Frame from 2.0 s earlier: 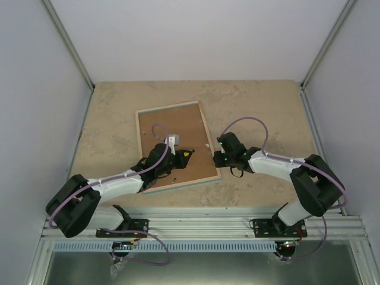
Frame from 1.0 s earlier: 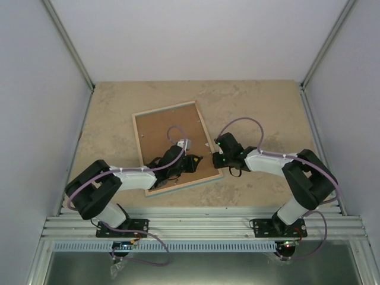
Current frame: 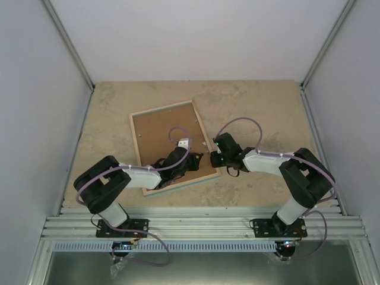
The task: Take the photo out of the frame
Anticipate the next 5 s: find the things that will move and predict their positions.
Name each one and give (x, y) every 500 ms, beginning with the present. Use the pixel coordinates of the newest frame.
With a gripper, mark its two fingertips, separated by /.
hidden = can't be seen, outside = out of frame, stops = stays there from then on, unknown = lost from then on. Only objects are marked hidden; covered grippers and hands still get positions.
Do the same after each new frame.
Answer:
blue wooden picture frame: (172, 145) (171, 144) (171, 144) (171, 144) (171, 144) (171, 144) (174, 149) (177, 155) (179, 159) stops
brown backing board: (172, 145) (171, 144) (171, 144) (171, 144) (171, 144) (171, 144) (174, 149) (177, 155) (179, 159) stops
yellow-handled screwdriver: (201, 155) (196, 150) (195, 149) (198, 153) (199, 158) (197, 157) (194, 152) (187, 148) (182, 143) (191, 140) (195, 140)
robot's left gripper: (198, 155)/(200, 155) (194, 152)/(197, 151) (191, 149)/(194, 149) (196, 153)/(199, 153) (198, 159)/(201, 159) (194, 158)/(197, 158) (192, 153)/(194, 152) (182, 146)/(185, 146) (179, 145)/(182, 144) (188, 141)/(191, 140) (192, 140)/(195, 140)
robot's right gripper: (211, 158)/(214, 158) (211, 158)/(214, 158) (211, 158)/(213, 158) (211, 158)/(214, 158) (211, 158)/(214, 158) (211, 158)/(214, 158) (214, 163)/(217, 162) (220, 171)/(224, 170) (209, 142)/(216, 141) (208, 143)/(213, 142) (209, 142)/(211, 141)

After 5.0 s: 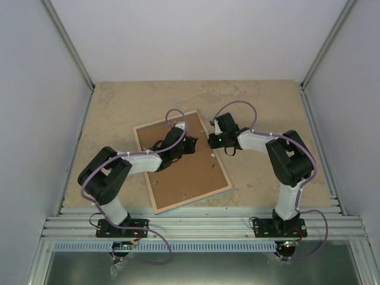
blue wooden picture frame: (179, 159) (179, 159) (179, 159) (178, 159) (178, 159) (178, 159) (186, 157) (194, 156) (201, 155) stops
brown backing board: (179, 159) (179, 159) (179, 159) (178, 159) (178, 159) (178, 159) (186, 157) (194, 156) (201, 156) stops
yellow-handled screwdriver: (195, 140) (197, 137) (196, 134) (195, 133) (194, 134) (193, 135) (187, 135) (180, 135) (172, 137) (159, 141) (148, 136)
robot's left gripper: (192, 140)/(195, 140) (193, 138)/(196, 137) (194, 135)/(197, 135) (191, 133)/(194, 133) (191, 134)/(194, 133) (190, 136)/(193, 135) (186, 135)/(189, 134) (177, 137)/(180, 136) (171, 139)/(173, 138) (156, 142)/(159, 141) (135, 139)/(137, 137)
robot's right gripper: (208, 142)/(211, 141) (208, 142)/(211, 141) (208, 142)/(211, 141) (208, 142)/(211, 141) (208, 142)/(211, 141) (208, 142)/(211, 141) (210, 142)/(213, 141) (229, 143)/(232, 143) (238, 147)/(242, 148) (233, 152)/(244, 153) (226, 154)/(237, 152)

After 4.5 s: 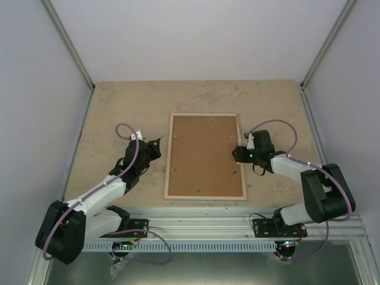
blue wooden picture frame: (205, 155) (203, 155) (200, 155) (199, 155) (199, 155) (199, 155) (199, 155) (199, 145) (199, 140) stops
brown backing board: (205, 156) (203, 156) (200, 156) (199, 156) (199, 156) (199, 156) (199, 156) (199, 145) (199, 140) stops
yellow-handled screwdriver: (157, 141) (147, 136) (137, 131) (137, 133) (141, 136) (143, 136) stops
robot's left gripper: (155, 142)/(158, 141) (135, 139)/(136, 137) (131, 131)/(132, 129) (130, 134)/(132, 127) (118, 134)/(124, 125) (143, 148)/(152, 140) (155, 161)/(165, 155) (162, 158)/(172, 151) (160, 147)/(171, 141) (157, 164)/(167, 161) (162, 169)/(169, 168)
robot's right gripper: (233, 153)/(244, 153) (226, 153)/(237, 152) (227, 150)/(241, 148) (227, 152)/(240, 150) (227, 152)/(241, 150) (230, 156)/(246, 155) (223, 163)/(238, 162) (220, 150)/(235, 150) (220, 142)/(238, 140) (209, 162)/(227, 154) (204, 172)/(221, 161)

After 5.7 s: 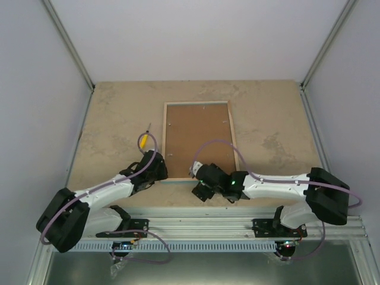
blue wooden picture frame: (199, 141) (199, 141) (199, 141) (201, 139) (207, 135) (198, 125) (194, 113) (222, 117) (228, 131) (231, 139) (236, 141)
brown backing board: (199, 141) (199, 142) (199, 142) (201, 139) (207, 135) (198, 125) hidden hidden (229, 138) hidden hidden
sunflower photo with white border: hidden hidden hidden hidden hidden hidden hidden (223, 116) (226, 131) (229, 138) (235, 141)
robot's left gripper: (162, 168)/(165, 168) (160, 167)/(163, 166) (160, 168)/(163, 167) (161, 161)/(164, 160) (151, 150)/(161, 147) (142, 146)/(155, 141) (142, 147)/(158, 140) (146, 148)/(162, 141) (148, 149)/(163, 142) (151, 151)/(166, 144) (152, 152)/(167, 145)
robot's right gripper: (194, 189)/(207, 171) (198, 188)/(206, 169) (198, 178)/(201, 165) (201, 170)/(201, 166) (207, 167)/(208, 163) (207, 158)/(210, 154) (212, 149)/(217, 146) (231, 140)/(235, 140) (240, 153)/(241, 156) (245, 162)/(245, 165) (250, 169)/(250, 176)

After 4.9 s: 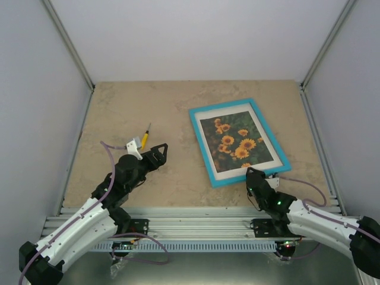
robot's left gripper: (152, 152)/(167, 145) (152, 152)/(167, 145) (162, 156)/(179, 150) (183, 155)/(199, 151) (195, 154)/(212, 150) (199, 149)/(216, 147) (194, 141)/(212, 140) (187, 141)/(203, 141) (193, 145)/(204, 146) (195, 146)/(199, 146) (197, 144)/(201, 145)
robot's right gripper: (249, 167)/(250, 173) (251, 167)/(254, 185) (244, 162)/(258, 176) (254, 137)/(274, 144) (262, 134)/(279, 142) (259, 139)/(276, 145) (253, 149)/(270, 155) (258, 149)/(272, 154) (262, 151)/(271, 154) (264, 152)/(269, 153) (268, 151)/(273, 152)

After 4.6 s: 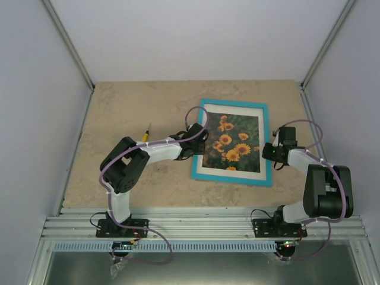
blue wooden picture frame: (233, 141) (236, 138) (225, 133) (182, 129) (155, 132) (140, 147) (124, 158) (133, 151) stops
robot's left gripper: (195, 146)/(199, 146) (197, 142)/(201, 142) (185, 136)/(189, 136) (144, 135)/(148, 135) (116, 139)/(121, 139) (105, 149)/(108, 148) (104, 146)/(111, 144) (105, 133)/(116, 127) (126, 130)/(137, 123) (164, 141)/(175, 136) (187, 152)/(198, 149)
robot's right gripper: (265, 151)/(270, 153) (268, 149)/(273, 151) (257, 144)/(262, 145) (215, 134)/(219, 135) (187, 136)/(191, 135) (171, 149)/(175, 149) (161, 157)/(165, 157) (166, 155)/(171, 155) (166, 150)/(176, 150) (211, 144)/(225, 146) (252, 145)/(268, 152)

